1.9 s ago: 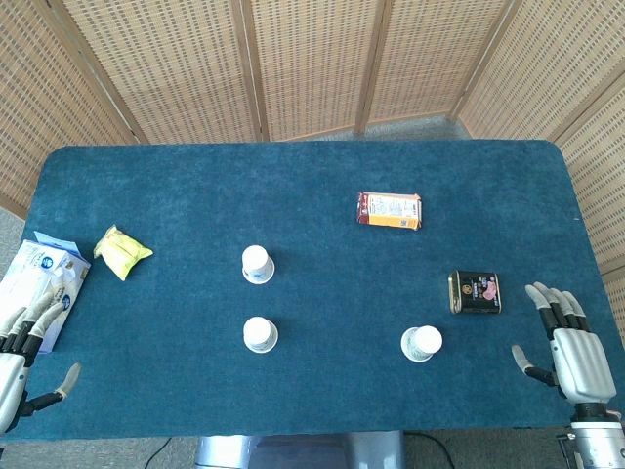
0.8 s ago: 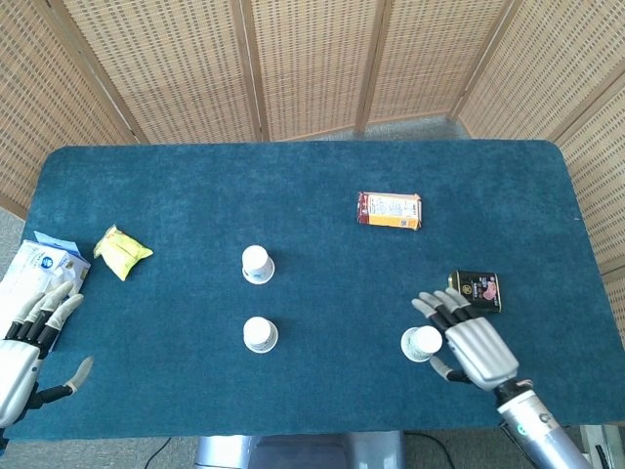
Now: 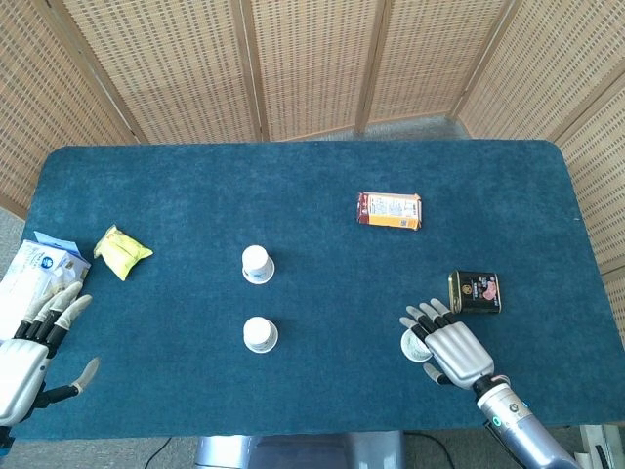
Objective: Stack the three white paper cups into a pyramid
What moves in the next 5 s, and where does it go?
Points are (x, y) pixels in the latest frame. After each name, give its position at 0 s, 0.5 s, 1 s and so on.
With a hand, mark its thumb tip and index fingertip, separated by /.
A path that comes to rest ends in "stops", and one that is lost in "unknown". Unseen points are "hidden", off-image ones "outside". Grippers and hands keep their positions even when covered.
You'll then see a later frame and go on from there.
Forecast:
white paper cup: (421, 344) (421, 344) (422, 344) (414, 343) (392, 336) (360, 322) (341, 310) (330, 301) stops
left robot hand: (97, 360)/(90, 298) (99, 362)/(92, 300) (99, 363)/(93, 302) (98, 362)/(92, 302) (95, 362)/(88, 301) (88, 363)/(79, 301) (78, 364)/(67, 302) (70, 364)/(58, 303) (70, 362)/(58, 301) (83, 356)/(75, 295) (108, 352)/(115, 294)
right robot hand: (426, 366)/(401, 320) (431, 362)/(414, 327) (426, 359)/(410, 330) (418, 356)/(403, 329) (397, 349)/(381, 322) (366, 333)/(348, 308) (345, 321)/(326, 295) (332, 312)/(313, 287) (330, 312)/(306, 278) (348, 311)/(322, 270) (378, 303)/(356, 257)

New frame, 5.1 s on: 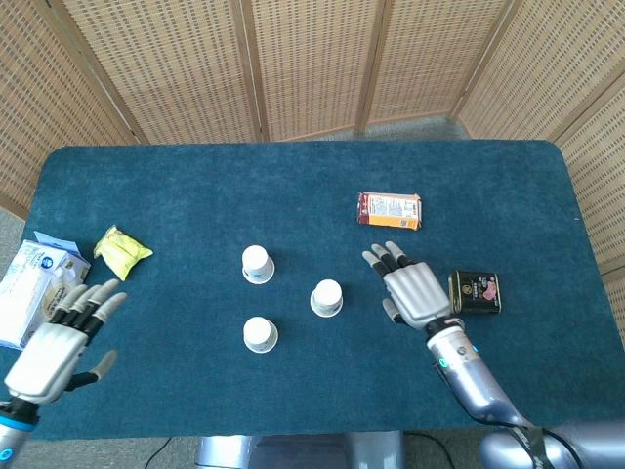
white paper cup: (260, 334) (260, 334) (260, 334) (260, 334) (260, 334) (260, 333) (260, 324) (266, 311) (280, 304) (289, 300) (295, 299)
left robot hand: (114, 352)/(125, 295) (177, 359)/(202, 310) (212, 360)/(240, 315) (239, 360)/(267, 316) (256, 354)/(283, 311) (259, 348)/(280, 315) (260, 338)/(276, 311) (266, 326)/(283, 299) (280, 318)/(295, 291) (291, 314)/(305, 288) (297, 314)/(313, 286)
right robot hand: (385, 301)/(364, 254) (426, 299)/(413, 246) (444, 311)/(433, 257) (457, 313)/(449, 259) (465, 314)/(458, 260) (466, 315)/(460, 260) (466, 315)/(461, 260) (467, 315)/(462, 260) (471, 315)/(467, 259) (475, 316)/(471, 260) (479, 317)/(475, 260)

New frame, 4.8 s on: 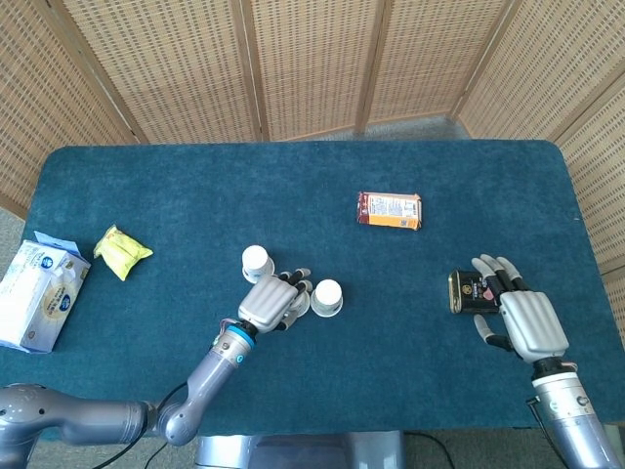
left robot hand: (296, 314)/(311, 287) (300, 314)/(315, 284) (303, 313)/(321, 280) (297, 315)/(318, 275) (283, 310)/(306, 265) (255, 297)/(278, 250) (240, 288)/(261, 243) (251, 287)/(270, 242) (257, 285)/(274, 246) (257, 280)/(271, 252) (256, 277)/(269, 253)

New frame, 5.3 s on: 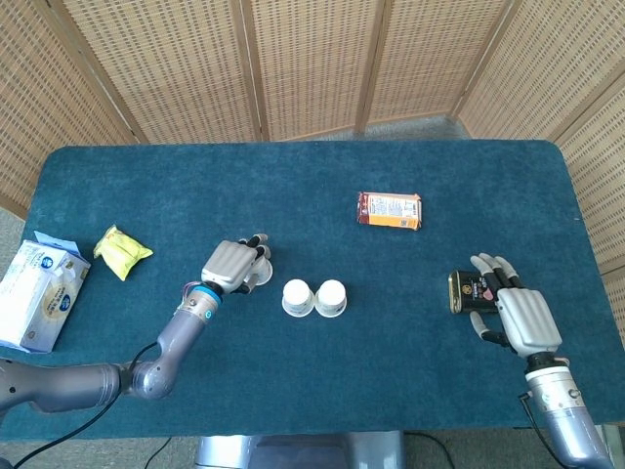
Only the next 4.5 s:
white paper cup: (256, 267) (262, 263) (286, 268) (310, 284) (314, 288) stops
left robot hand: (257, 277)/(269, 253) (260, 275)/(274, 249) (279, 280)/(296, 255) (304, 295)/(323, 272) (311, 300)/(329, 277) (312, 302)/(334, 273) (311, 300)/(338, 261) (276, 291)/(302, 242) (171, 301)/(182, 245) (86, 326)/(81, 268)
right robot hand: (473, 313)/(473, 258) (473, 313)/(473, 257) (476, 314)/(476, 259) (484, 317)/(485, 261) (490, 318)/(493, 263) (492, 317)/(495, 261) (494, 314)/(498, 259) (502, 311)/(507, 255) (518, 306)/(527, 251) (529, 303)/(542, 248)

